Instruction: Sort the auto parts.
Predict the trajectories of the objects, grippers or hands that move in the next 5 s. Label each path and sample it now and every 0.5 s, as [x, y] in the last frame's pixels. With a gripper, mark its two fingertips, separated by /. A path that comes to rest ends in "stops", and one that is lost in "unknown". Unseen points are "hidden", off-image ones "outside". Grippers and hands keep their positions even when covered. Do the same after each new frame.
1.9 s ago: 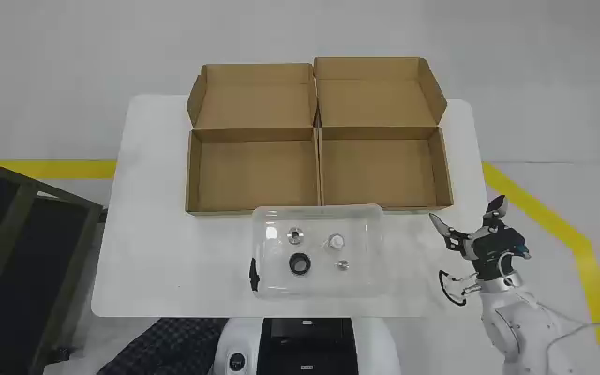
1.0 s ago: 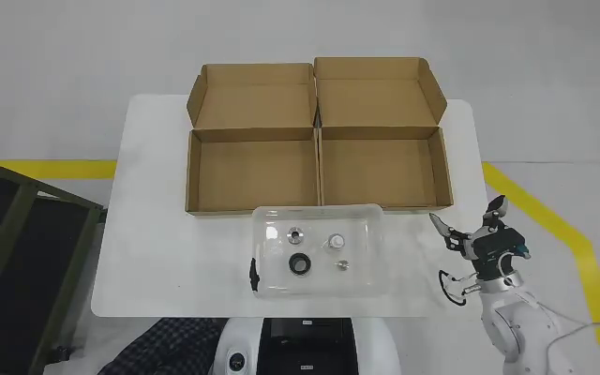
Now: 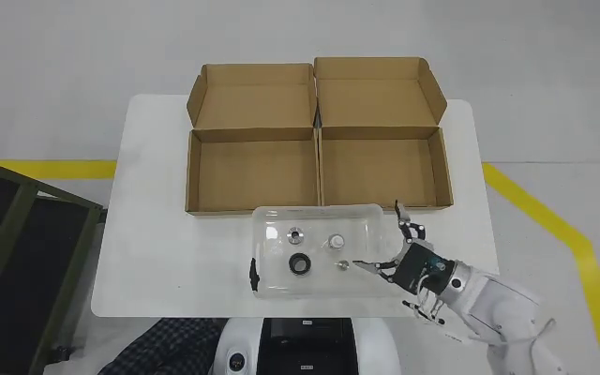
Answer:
small clear spray bottle: [335, 243] [335, 243] [335, 243] [335, 243] [335, 243] [335, 229] [370, 200] [382, 189] [386, 185] [383, 179] [357, 171]
robot's right gripper: [352, 264]/[389, 202] [325, 281]/[345, 216] [324, 276]/[340, 215] [324, 263]/[337, 219] [326, 248]/[330, 232] [322, 241]/[327, 223] [358, 203]/[365, 185] [418, 184]/[424, 167] [419, 182]/[427, 165] [370, 184]/[381, 169] [345, 170]/[358, 157]

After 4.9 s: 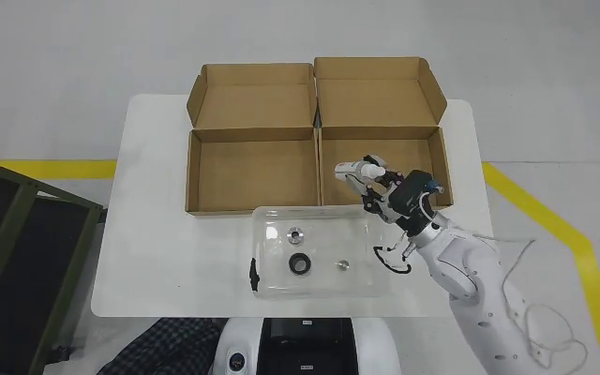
small clear spray bottle: [358, 172] [353, 166] [348, 161] stops
robot's right gripper: [347, 173]/[360, 161] [343, 161]/[355, 151] [337, 159]/[347, 149] [335, 159]/[345, 150] [328, 167]/[355, 142] [349, 162]/[388, 123] [347, 209]/[384, 150] [346, 263]/[368, 195] [345, 281]/[355, 215] [344, 276]/[351, 219] [345, 280]/[348, 227]

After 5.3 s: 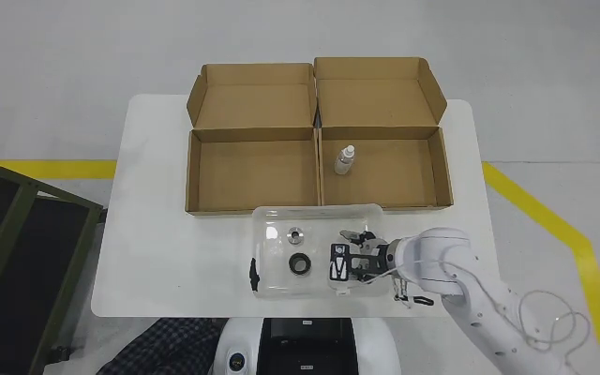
small metal-handled brush: hidden hidden hidden hidden [320, 248] [344, 222] [369, 196] [394, 176] [416, 164] [411, 161] [389, 165]
robot's right gripper: [344, 281]/[346, 232] [342, 279]/[342, 243] [339, 268]/[339, 258] [327, 267]/[327, 257] [307, 258]/[308, 246] [309, 235]/[312, 221] [349, 203]/[353, 189] [391, 180]/[395, 166] [413, 169]/[417, 156] [409, 165]/[414, 152] [382, 168]/[388, 158]

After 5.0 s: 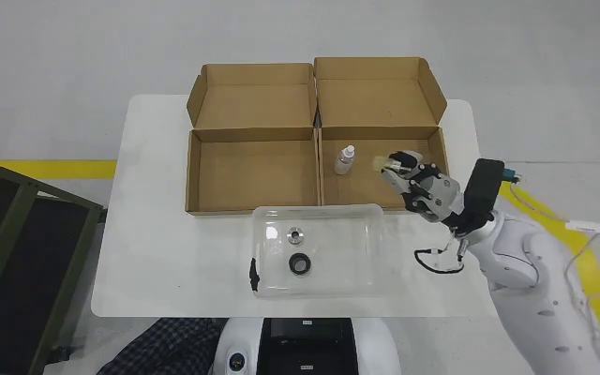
small metal-handled brush: [389, 165] [385, 167] [384, 167] [377, 169] hidden hidden [368, 171] stops
robot's right gripper: [382, 168]/[388, 158] [380, 170]/[386, 162] [376, 169]/[382, 162] [368, 172]/[374, 166] [364, 174]/[369, 168] [357, 178]/[371, 161] [363, 175]/[380, 152] [332, 221]/[344, 191] [312, 264]/[318, 231] [304, 282]/[307, 244] [300, 283]/[302, 240]

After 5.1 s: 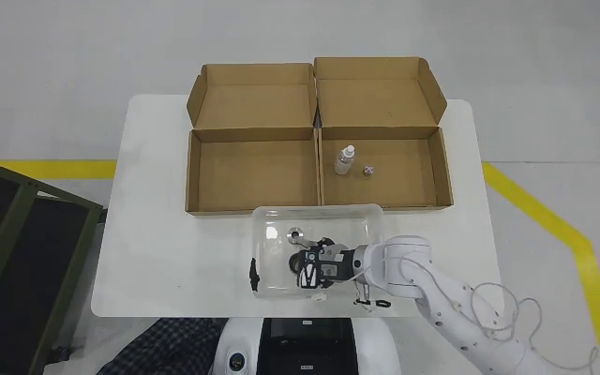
black cylindrical sleeve: [299, 263] [297, 263] [295, 263] [297, 259] [303, 251] [308, 242] [313, 232] [316, 224] [314, 211] [308, 199] [301, 189]
robot's right gripper: [299, 282]/[302, 241] [295, 281]/[296, 246] [292, 278]/[292, 251] [294, 275]/[294, 247] [299, 267]/[300, 237] [303, 260]/[305, 229] [307, 249]/[309, 216] [309, 240]/[313, 208] [307, 233]/[312, 200] [295, 201]/[306, 173] [283, 189]/[295, 165]

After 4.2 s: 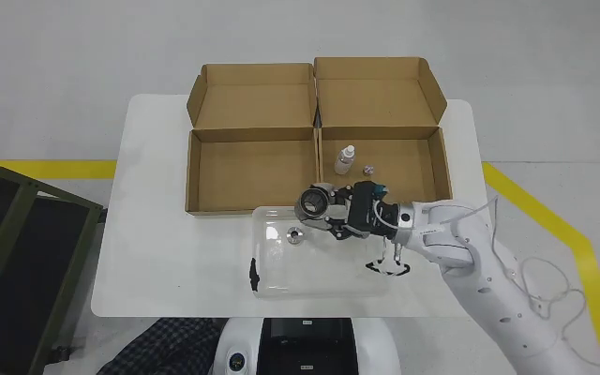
black cylindrical sleeve: [312, 204] [305, 195] [298, 185] [292, 175] [292, 177] [293, 178] [295, 181] [296, 184] stops
robot's right gripper: [302, 221]/[310, 190] [289, 193]/[302, 167] [281, 188]/[294, 165] [284, 189]/[296, 167] [287, 192]/[298, 171] [288, 193]/[299, 172] [289, 195]/[301, 171] [284, 191]/[296, 164] [276, 227]/[284, 193] [284, 263]/[288, 227] [287, 256]/[292, 219]

